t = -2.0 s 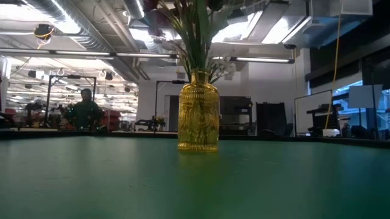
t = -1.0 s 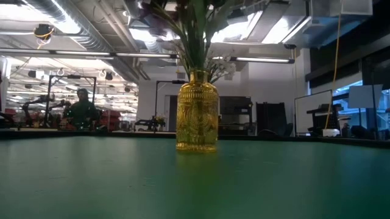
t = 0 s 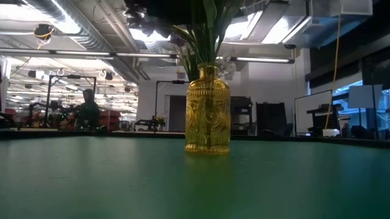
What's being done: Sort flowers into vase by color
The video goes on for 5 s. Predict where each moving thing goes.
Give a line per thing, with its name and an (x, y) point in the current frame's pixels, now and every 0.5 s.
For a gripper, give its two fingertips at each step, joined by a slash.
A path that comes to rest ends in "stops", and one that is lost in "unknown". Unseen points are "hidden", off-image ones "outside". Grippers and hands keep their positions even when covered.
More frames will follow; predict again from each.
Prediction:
robot's left gripper: (210, 18)/(211, 14) (196, 1)/outside outside outside outside (106, 4)/(105, 3) (98, 14)/(98, 14) (93, 16)/(93, 16) (100, 39)/(100, 39) (105, 49)/(105, 49) (106, 55)/(106, 55)
robot's right gripper: outside outside outside outside (277, 7)/(275, 12) (290, 38)/(290, 39) (299, 33)/(299, 33) (307, 42)/(307, 42) (307, 44)/(307, 44) (309, 43)/(309, 43) (305, 60)/(305, 60)

